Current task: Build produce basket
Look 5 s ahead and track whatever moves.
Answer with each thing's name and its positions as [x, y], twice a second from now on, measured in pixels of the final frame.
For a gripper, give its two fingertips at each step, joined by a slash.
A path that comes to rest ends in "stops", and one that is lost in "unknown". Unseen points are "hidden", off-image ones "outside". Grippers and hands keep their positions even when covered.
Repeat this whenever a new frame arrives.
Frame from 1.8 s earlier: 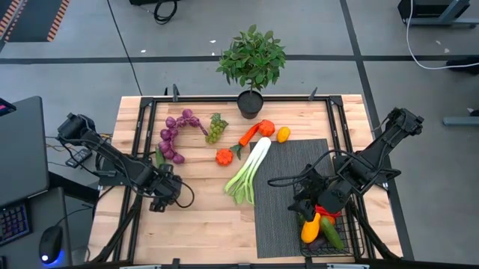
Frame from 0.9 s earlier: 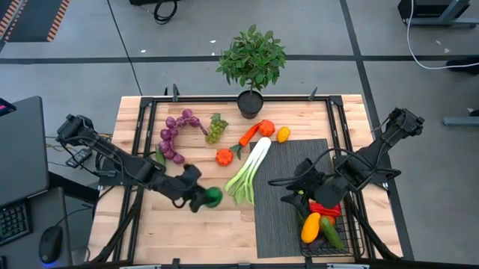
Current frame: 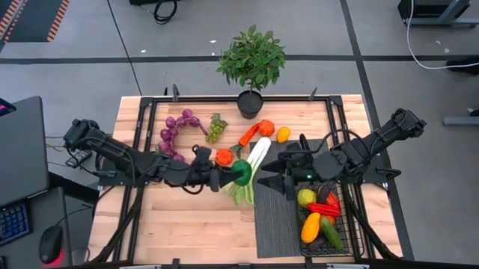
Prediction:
green avocado: [241, 173] [242, 164] [244, 155] [245, 150] [246, 149] [246, 146] [250, 145] [267, 159] [292, 181] [317, 204] [306, 210]
robot's left gripper: [239, 171]/[242, 174] [241, 167]/[243, 168] [243, 157]/[244, 152] [244, 155]/[245, 150] [245, 156]/[246, 150] [245, 155]/[246, 150] [244, 151]/[245, 148] [239, 154]/[238, 157] [236, 166]/[236, 172] [220, 172]/[225, 178] [215, 159]/[221, 164]
robot's right gripper: [258, 181]/[261, 169] [257, 179]/[260, 164] [255, 168]/[260, 148] [245, 168]/[253, 149] [244, 158]/[253, 140] [243, 151]/[253, 135] [245, 150]/[253, 137] [261, 162]/[268, 150] [291, 188]/[297, 178] [317, 213]/[324, 203] [325, 223]/[339, 208]

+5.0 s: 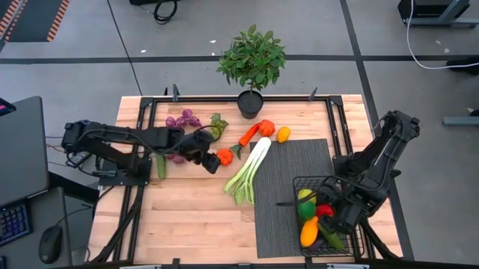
robot's left gripper: [215, 159]/[221, 164] [229, 153]/[234, 158] [221, 160]/[228, 165] [228, 150]/[233, 158] [222, 149]/[227, 159] [220, 148]/[226, 161] [222, 151]/[226, 164] [224, 151]/[229, 165] [223, 155]/[227, 166] [222, 160]/[224, 167] [227, 157]/[229, 162]
robot's right gripper: [325, 223]/[339, 208] [320, 216]/[335, 205] [325, 206]/[339, 193] [328, 201]/[342, 189] [328, 202]/[342, 189] [326, 201]/[340, 189] [324, 203]/[338, 191] [320, 202]/[335, 191] [320, 201]/[334, 191] [317, 200]/[331, 190] [287, 186]/[298, 175]

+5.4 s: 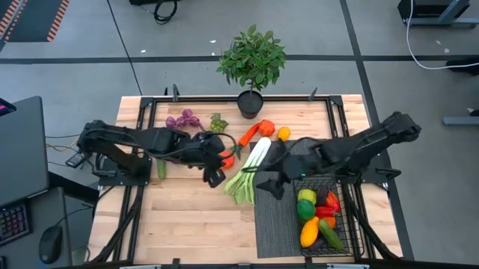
small orange pumpkin: [226, 160] [226, 160] [225, 160] [225, 160] [225, 159] [230, 156] [255, 164] [311, 194] [326, 202] stops
robot's left gripper: [223, 159]/[225, 163] [205, 160]/[208, 164] [201, 166]/[204, 169] [201, 168]/[204, 171] [201, 168]/[204, 171] [204, 167]/[207, 170] [218, 156]/[221, 159] [228, 146]/[230, 149] [235, 152]/[238, 155] [249, 161]/[253, 165] [252, 152]/[262, 161]
robot's right gripper: [256, 186]/[263, 170] [232, 178]/[238, 159] [225, 170]/[232, 154] [221, 167]/[228, 151] [220, 167]/[227, 152] [222, 164]/[229, 150] [250, 169]/[257, 157] [300, 205]/[310, 194] [324, 206]/[336, 190] [324, 205]/[336, 189] [331, 210]/[343, 194]

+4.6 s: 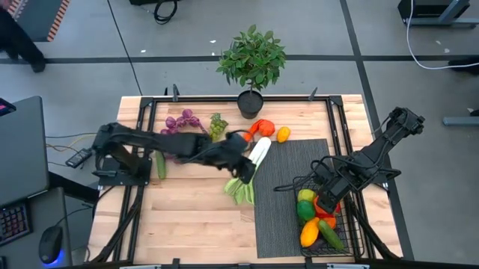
robot's left gripper: [251, 161]/[256, 165] [251, 150]/[262, 160] [254, 145]/[266, 157] [252, 141]/[263, 152] [254, 149]/[265, 161] [254, 148]/[263, 162] [264, 144]/[267, 150] [258, 140]/[263, 148] [255, 148]/[268, 159] [253, 152]/[262, 166] [258, 155]/[262, 160]
robot's right gripper: [324, 206]/[336, 189] [334, 211]/[347, 196] [330, 217]/[345, 205] [332, 221]/[347, 210] [329, 219]/[344, 209] [330, 219]/[343, 208] [330, 219]/[343, 208] [329, 219]/[341, 207] [331, 207]/[341, 191] [321, 205]/[337, 198] [326, 205]/[342, 197]

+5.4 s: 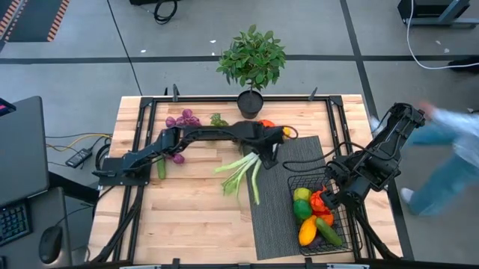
celery bunch: [250, 165] [257, 164] [281, 176] [305, 188] [305, 199] [305, 210] [306, 214] [316, 214] [318, 212] [311, 210] [311, 210]
robot's left gripper: [264, 150]/[267, 155] [274, 147]/[278, 152] [300, 145]/[306, 147] [304, 153]/[310, 152] [314, 177]/[318, 175] [317, 179]/[321, 177] [311, 188]/[316, 186] [313, 189]/[322, 184] [319, 181]/[325, 174] [323, 185]/[327, 178] [327, 177]/[325, 170]
robot's right gripper: [326, 205]/[341, 197] [319, 190]/[333, 185] [330, 183]/[338, 173] [341, 178]/[341, 164] [339, 174]/[338, 159] [339, 173]/[338, 158] stops

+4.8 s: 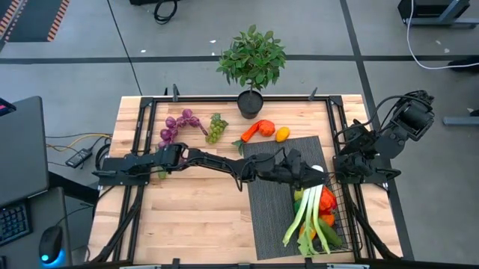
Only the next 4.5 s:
robot's left gripper: [326, 181]/[327, 174] [327, 166]/[323, 161] [320, 143]/[322, 148] [263, 156]/[274, 163] [253, 167]/[260, 180] [250, 173]/[255, 185] [255, 169]/[259, 181] [261, 166]/[260, 179] [268, 165]/[264, 178] [270, 167]/[264, 179]
robot's right gripper: [337, 170]/[338, 156] [335, 168]/[338, 154] [337, 178]/[341, 162] [338, 176]/[342, 161] [335, 173]/[340, 158] [335, 174]/[342, 160] [337, 176]/[343, 162] stops

